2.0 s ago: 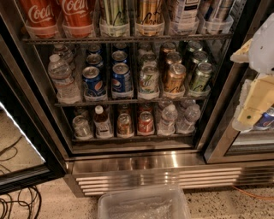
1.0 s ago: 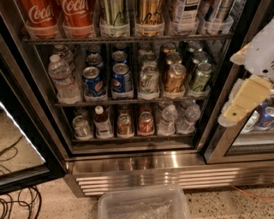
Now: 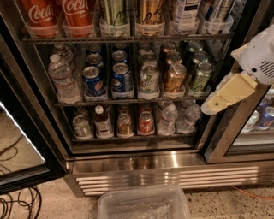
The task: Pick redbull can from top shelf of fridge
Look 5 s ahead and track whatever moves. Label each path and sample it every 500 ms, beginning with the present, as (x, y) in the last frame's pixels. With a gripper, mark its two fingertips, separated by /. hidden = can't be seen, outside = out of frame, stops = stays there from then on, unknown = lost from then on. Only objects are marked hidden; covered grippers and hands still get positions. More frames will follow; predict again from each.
robot gripper with yellow fingers: (205, 111)/(232, 54) (204, 104)/(240, 53) (203, 97)/(247, 52) (202, 88)/(248, 46) (200, 79)/(250, 41) (200, 67)/(252, 33) (205, 50)/(253, 22) (206, 41)/(256, 16) (206, 33)/(257, 9) (207, 27)/(257, 5) (207, 22)/(251, 3)

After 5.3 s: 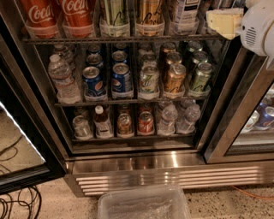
robot gripper with yellow fingers: (208, 18)/(247, 2) (216, 22)/(257, 6) (216, 20)/(257, 5) (214, 17)/(254, 2) (214, 15)/(252, 1) (214, 13)/(251, 0) (214, 12)/(250, 0) (208, 8)/(242, 0) (206, 6)/(239, 0) (205, 7)/(236, 0) (205, 7)/(235, 0)

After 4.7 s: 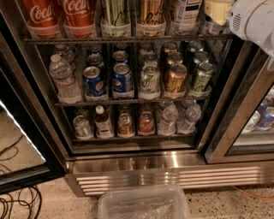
blue and silver Red Bull can: (220, 10) (220, 10) (220, 9) (221, 7) (221, 1) (219, 0) (220, 0) (231, 7) (236, 9) (223, 15) (209, 23)
robot gripper with yellow fingers: (205, 7)/(235, 0) (207, 7)/(231, 1) (209, 6)/(227, 1) (209, 4)/(227, 1) (208, 0)/(226, 0) outside outside (222, 2)/(231, 0) (224, 3)/(233, 0) (210, 7)/(219, 1) (195, 16)/(205, 8)

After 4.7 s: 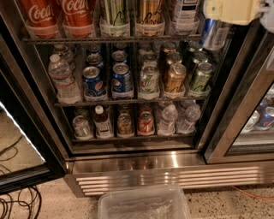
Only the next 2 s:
blue and silver Red Bull can: (219, 17) (205, 26) (197, 33) (188, 43) (169, 61)
robot gripper with yellow fingers: (205, 9)/(214, 2) (190, 19)/(200, 11) (182, 28)/(192, 18) (171, 41)/(182, 29) (150, 61)/(162, 48)

